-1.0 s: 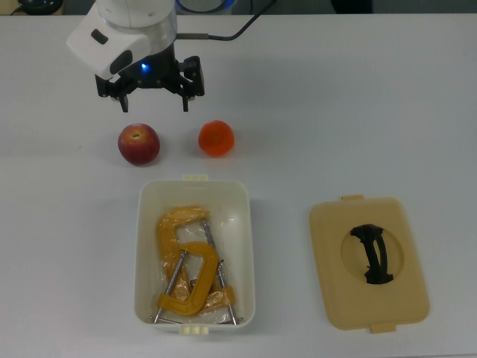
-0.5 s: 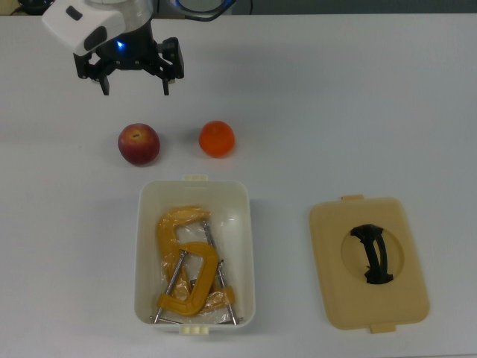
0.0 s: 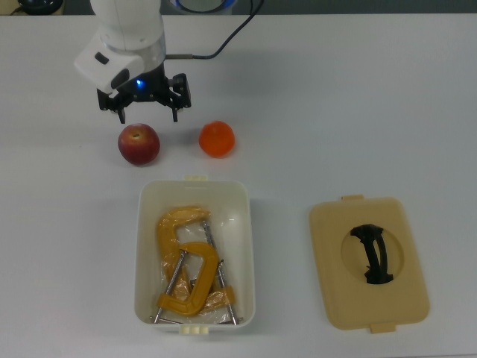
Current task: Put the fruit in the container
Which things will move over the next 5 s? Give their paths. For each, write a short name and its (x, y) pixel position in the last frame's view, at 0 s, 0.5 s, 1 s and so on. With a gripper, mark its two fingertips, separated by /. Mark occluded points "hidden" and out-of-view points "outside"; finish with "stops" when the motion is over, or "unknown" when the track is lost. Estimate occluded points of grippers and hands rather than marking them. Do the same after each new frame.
red apple: (139, 144) (139, 144) (134, 145) (136, 143) (143, 136) (177, 192) (175, 225) stops
gripper: (126, 121)/(174, 119) (111, 135)/(156, 134) (111, 145)/(154, 144) (109, 149)/(150, 147) (120, 138)/(169, 137) (155, 193)/(202, 195) (153, 157)/(205, 159) (192, 118)/(238, 110) (193, 128)/(234, 118) (193, 142)/(232, 132) (199, 144)/(231, 136)

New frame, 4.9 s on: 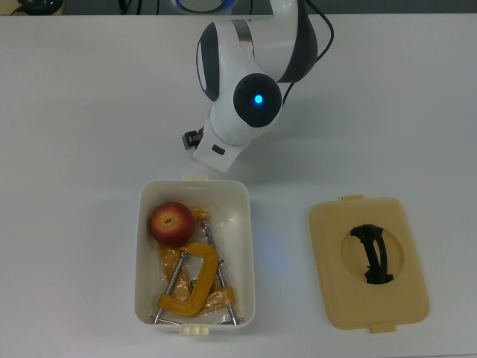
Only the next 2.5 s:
orange fruit: hidden (222, 141) (200, 176) (217, 216) (227, 222) (227, 222)
gripper: (198, 144)/(230, 135) (202, 145)/(238, 137) (172, 175)/(217, 174) (161, 188)/(214, 189) (151, 130)/(203, 133) (145, 125)/(198, 128)

